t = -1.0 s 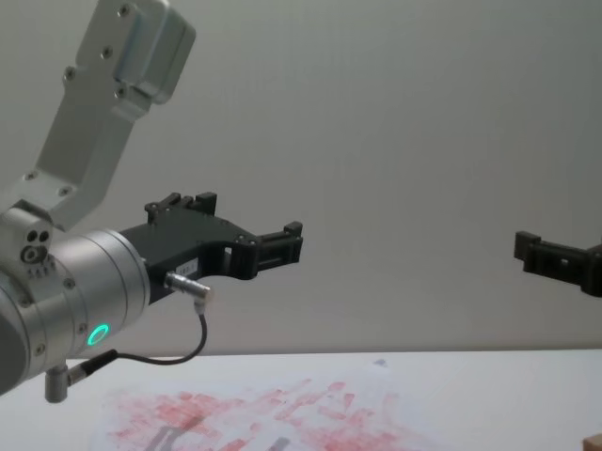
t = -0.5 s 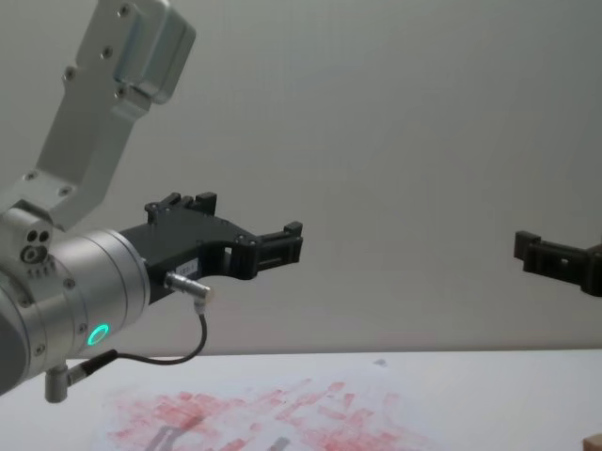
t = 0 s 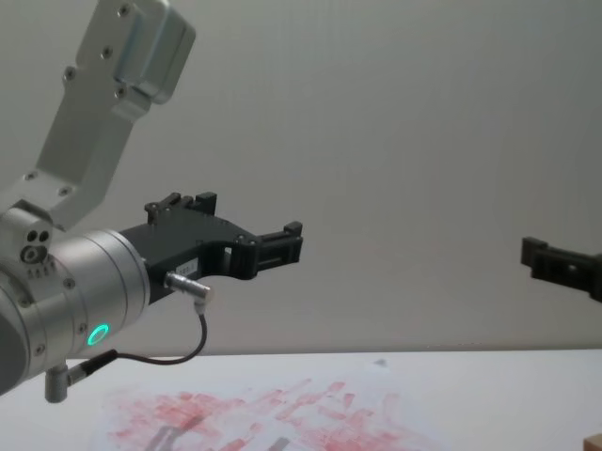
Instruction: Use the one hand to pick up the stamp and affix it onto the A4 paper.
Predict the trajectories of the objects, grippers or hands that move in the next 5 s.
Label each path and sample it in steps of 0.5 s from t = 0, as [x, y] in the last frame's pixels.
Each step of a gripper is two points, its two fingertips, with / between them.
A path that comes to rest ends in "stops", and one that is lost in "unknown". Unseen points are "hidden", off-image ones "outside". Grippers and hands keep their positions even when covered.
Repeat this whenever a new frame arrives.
wooden stamp: [600, 449] [600, 449] [600, 449] [600, 449] [600, 449] [595, 439] [583, 415] [523, 365] [433, 348] [377, 405] [355, 418]
red-stained A4 paper: [268, 419] [268, 419] [268, 419] [268, 419] [268, 419] [268, 419] [268, 419] [268, 419] [268, 419] [268, 419] [253, 422]
robot's right gripper: [530, 243]/outside [586, 315]/outside outside outside outside outside [598, 431]/outside [523, 344]/[538, 337] [430, 335]/[443, 328] [374, 393]/[386, 386] [353, 410]/[365, 404]

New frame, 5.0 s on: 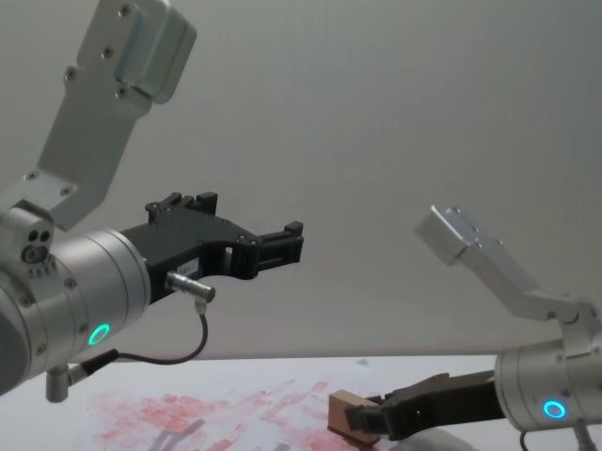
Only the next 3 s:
wooden stamp: [355, 418] [374, 358] [394, 299] [485, 300] [553, 373] [583, 422] [591, 445]
robot's right gripper: [353, 410]/[365, 404] [342, 367]/[353, 360] [382, 282]/[395, 275] [485, 289]/[499, 284] [554, 361]/[570, 356] [590, 425]/outside [584, 445]/outside

